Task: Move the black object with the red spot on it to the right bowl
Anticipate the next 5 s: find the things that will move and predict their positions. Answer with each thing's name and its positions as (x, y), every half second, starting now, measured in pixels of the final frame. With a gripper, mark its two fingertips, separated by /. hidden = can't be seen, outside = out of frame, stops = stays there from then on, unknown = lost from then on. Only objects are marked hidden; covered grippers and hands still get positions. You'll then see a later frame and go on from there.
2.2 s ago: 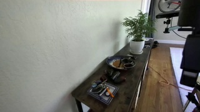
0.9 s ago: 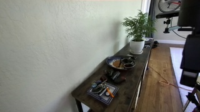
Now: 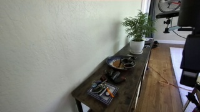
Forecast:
gripper: (190, 67)/(187, 83) (190, 67)/(187, 83) (185, 66)/(180, 81) (162, 63)/(151, 73) (147, 63)/(136, 71) (144, 63)/(133, 71) (144, 62)/(133, 70) (139, 59)/(130, 66) (132, 61)/(125, 68) (130, 61)/(124, 69) (130, 63)/(125, 71)

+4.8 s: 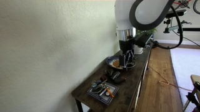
gripper: (131, 62)/(125, 70) (129, 65)/(125, 72) (127, 67)/(124, 75) (126, 68)/(124, 76) (126, 70)/(124, 78) (125, 73)/(125, 82) (122, 75)/(123, 83) (120, 75)/(122, 82) (119, 76)/(121, 84) (118, 78)/(119, 83) (118, 79)/(119, 83)

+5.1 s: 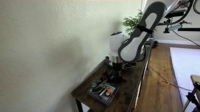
gripper: (118, 79)/(119, 83) (117, 77)/(118, 80) (117, 72)/(118, 76) (120, 72)/(122, 79) (121, 73)/(124, 80) (120, 73)/(121, 80) (119, 73)/(120, 81) (120, 75)/(121, 82) (120, 78)/(120, 81) stops

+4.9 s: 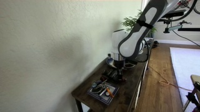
black object with red spot: (120, 80) (119, 75) (119, 69) (120, 63) (119, 60) (117, 61) (116, 62) (116, 64) stops
gripper: (119, 78)/(120, 82) (119, 75)/(119, 79) (118, 68)/(118, 71) (120, 61)/(120, 64) (119, 58)/(118, 61) (117, 59)/(116, 61) (116, 61)/(115, 63) (116, 63)/(115, 66) (116, 62)/(115, 66) (116, 58)/(115, 63) (119, 56)/(117, 61)

